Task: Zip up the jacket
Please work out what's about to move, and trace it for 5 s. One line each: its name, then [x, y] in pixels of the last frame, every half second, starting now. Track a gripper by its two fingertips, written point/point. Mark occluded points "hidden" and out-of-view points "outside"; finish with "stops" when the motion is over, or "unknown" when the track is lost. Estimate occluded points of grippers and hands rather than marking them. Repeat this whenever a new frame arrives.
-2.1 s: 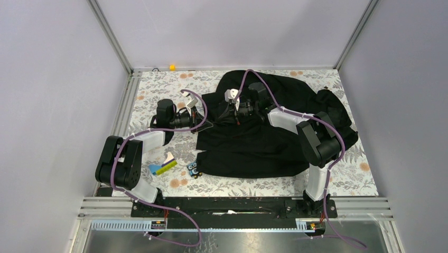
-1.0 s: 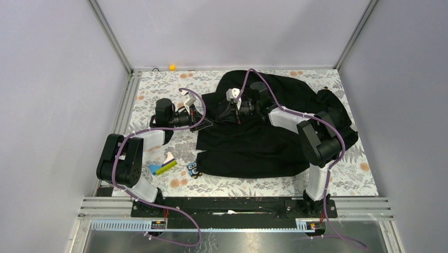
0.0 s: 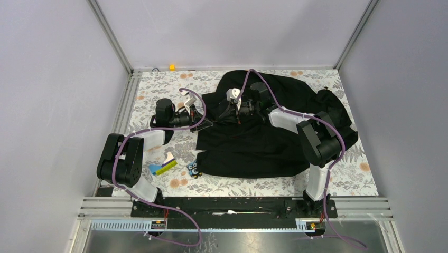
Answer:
robot's left gripper: [213, 123]/[213, 123] [213, 123]/[213, 123] [213, 123]/[213, 123] [214, 124]/[214, 124] [214, 124]/[214, 124] [214, 124]/[214, 124] [214, 124]/[217, 128] [201, 117]/[209, 122] [201, 118]/[207, 112] [207, 121]/[212, 117] [209, 118]/[209, 118]
robot's right gripper: [218, 120]/[218, 120] [218, 120]/[218, 120] [218, 120]/[218, 120] [217, 121]/[217, 121] [216, 119]/[216, 119] [213, 119]/[213, 119] [210, 124]/[210, 124] [208, 123]/[208, 123] [208, 123]/[208, 123] [207, 125]/[207, 125] [206, 130]/[207, 122]

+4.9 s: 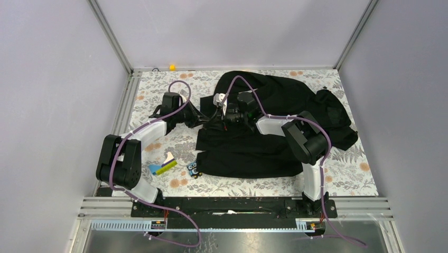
robot's left gripper: [210, 120]/[210, 120] [210, 120]/[210, 120] [210, 122]/[210, 122] [209, 123]/[209, 123] [209, 123]/[210, 123] [209, 124]/[209, 123] [209, 124]/[210, 123] [208, 124]/[208, 124] [206, 125]/[206, 125] [205, 126]/[205, 126] [199, 126]/[199, 126]
robot's right gripper: [206, 127]/[207, 124] [211, 125]/[221, 114] [208, 129]/[215, 129] [205, 135]/[210, 133] [204, 136]/[208, 135] [204, 136]/[207, 135] [205, 134]/[206, 134] [206, 134]/[206, 134] [214, 134]/[214, 134] [230, 136]/[230, 136] [289, 132]/[289, 132]

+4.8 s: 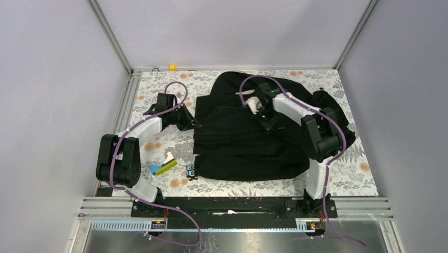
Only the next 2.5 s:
robot's left gripper: [200, 125]/[200, 125] [197, 126]/[197, 125] [198, 126]/[198, 126] [181, 122]/[197, 114] [170, 74]/[188, 74] [147, 70]/[171, 83]
robot's right gripper: [267, 133]/[267, 133] [329, 127]/[329, 127] [322, 117]/[342, 115] [300, 85]/[318, 91] [339, 59]/[364, 68] [364, 74]/[390, 81]

